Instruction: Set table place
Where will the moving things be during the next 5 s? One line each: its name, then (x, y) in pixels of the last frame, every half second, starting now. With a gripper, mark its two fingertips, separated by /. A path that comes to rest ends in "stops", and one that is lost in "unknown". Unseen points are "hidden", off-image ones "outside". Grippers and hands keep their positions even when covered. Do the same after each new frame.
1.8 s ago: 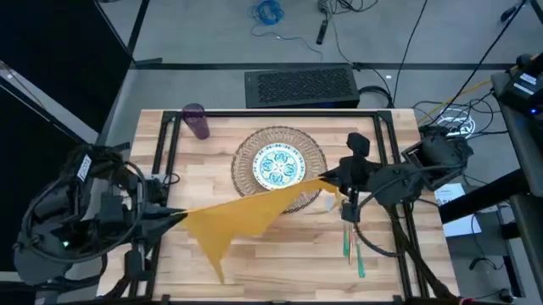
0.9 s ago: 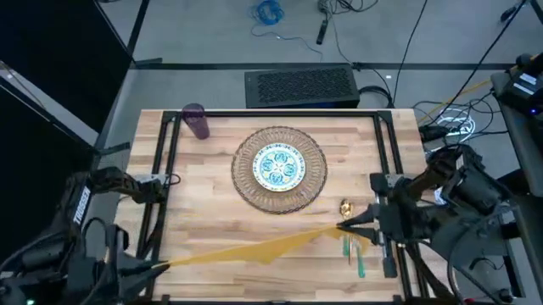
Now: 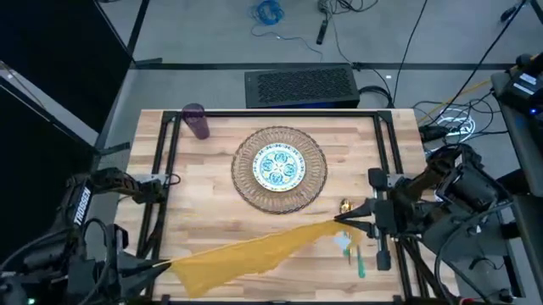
yellow cloth napkin: (255, 252) (260, 216) (250, 190) (261, 215) (261, 242) (264, 253) (269, 255) stops
left gripper: (171, 262)/(171, 265) (197, 219)/(197, 223) (192, 206)/(192, 210) (220, 259)/(220, 262) (255, 293)/(255, 296) outside outside (287, 303)/(283, 303) outside outside outside
right gripper: (333, 217)/(333, 220) (310, 164)/(310, 167) (296, 150)/(296, 152) (312, 192)/(312, 195) (312, 235)/(312, 238) (311, 248)/(311, 253) (299, 251)/(301, 265) (300, 272)/(303, 288) (302, 290)/(305, 303) (291, 290)/(294, 303) (286, 292)/(290, 303)

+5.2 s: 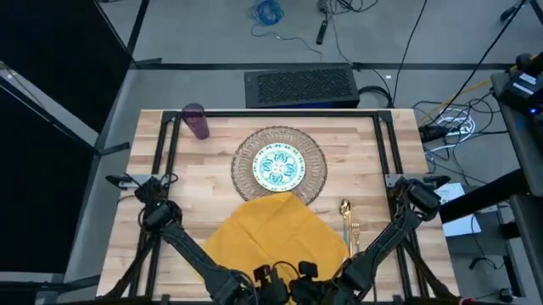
right gripper: (287, 292)/(290, 303) (287, 292)/(290, 302) (292, 297)/(293, 300) (296, 296)/(297, 298) (286, 289)/(288, 295) (286, 286)/(289, 295) (291, 289)/(293, 295) (291, 288)/(293, 294) (290, 286)/(293, 292) (292, 286)/(294, 291) (299, 289)/(301, 292)

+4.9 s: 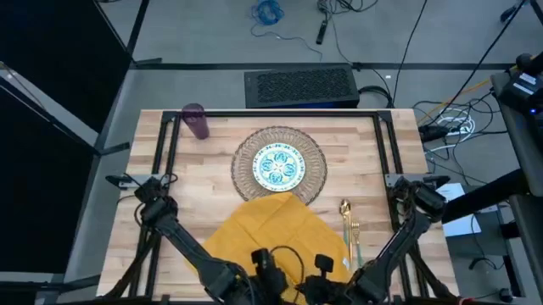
left gripper: (293, 300)/(288, 303) (283, 253)/(271, 265) (281, 229)/(267, 241) (270, 235)/(258, 247) (260, 242)/(248, 253) (242, 254)/(230, 265) (239, 250)/(226, 261) (254, 233)/(241, 245) (258, 231)/(246, 244) (239, 236)/(227, 248) (231, 233)/(219, 246)
right gripper: (294, 287)/(296, 291) (318, 294)/(319, 297) (312, 292)/(313, 295) (317, 295)/(318, 298) (322, 298)/(323, 301) (323, 297)/(324, 300) (320, 296)/(321, 298) (315, 295)/(315, 297) (314, 297)/(315, 300) (318, 300)/(319, 303) (313, 297)/(314, 300)

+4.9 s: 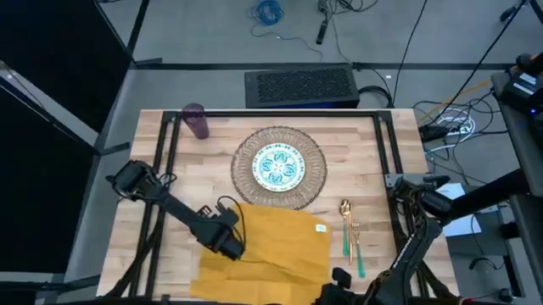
left gripper: (232, 235)/(221, 247) (227, 228)/(215, 243) (221, 219)/(212, 238) (227, 239)/(218, 254) (221, 274)/(213, 282) (215, 302)/(209, 303) (219, 302)/(213, 303) (218, 302)/(213, 303) (222, 302)/(218, 303) (227, 298)/(225, 302) (220, 302)/(218, 303)
right gripper: (313, 302)/(314, 303) (312, 280)/(313, 282) (310, 251)/(311, 253) (307, 246)/(308, 248) (309, 250)/(310, 252) (313, 257)/(314, 260) (315, 260)/(316, 263) (314, 258)/(315, 261) (313, 258)/(313, 260) (312, 259)/(313, 262) (311, 268)/(312, 270)

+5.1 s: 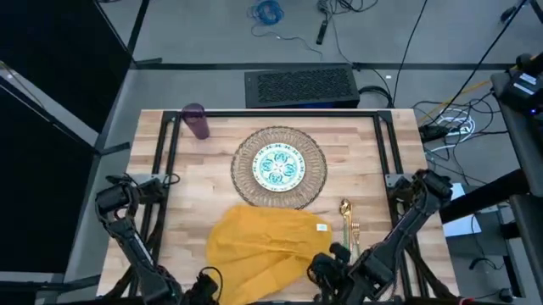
left gripper: (219, 303)/(217, 303) (215, 299)/(214, 302) (203, 297)/(202, 300) (203, 279)/(203, 282) (206, 252)/(207, 255) (209, 232)/(211, 235) (209, 226)/(211, 228) (213, 228)/(215, 230) (214, 226)/(217, 230) (219, 225)/(224, 236) (212, 248)/(222, 257)
right gripper: (311, 269)/(311, 272) (315, 291)/(316, 293) (317, 297)/(318, 299) (310, 289)/(311, 291) (320, 246)/(321, 249) (322, 229)/(324, 231) (321, 223)/(324, 224) (320, 223)/(326, 223) (315, 243)/(325, 241) (304, 253)/(315, 249) (311, 266)/(322, 262)

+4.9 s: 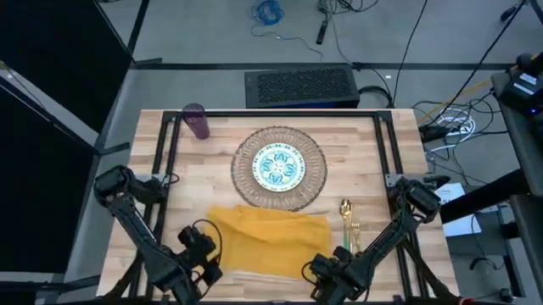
left gripper: (212, 246)/(221, 256) (213, 255)/(226, 262) (213, 257)/(227, 264) (213, 258)/(227, 264) (214, 257)/(228, 263) (218, 258)/(233, 264) (225, 254)/(240, 259) (236, 245)/(249, 251) (247, 239)/(260, 245) (248, 243)/(262, 249) (246, 250)/(260, 256)
right gripper: (310, 267)/(321, 263) (317, 262)/(328, 258) (322, 264)/(333, 260) (323, 264)/(334, 261) (319, 265)/(330, 262) (307, 262)/(318, 258) (292, 257)/(302, 252) (279, 244)/(288, 247) (270, 226)/(278, 240) (266, 220)/(274, 238) (261, 217)/(271, 239)

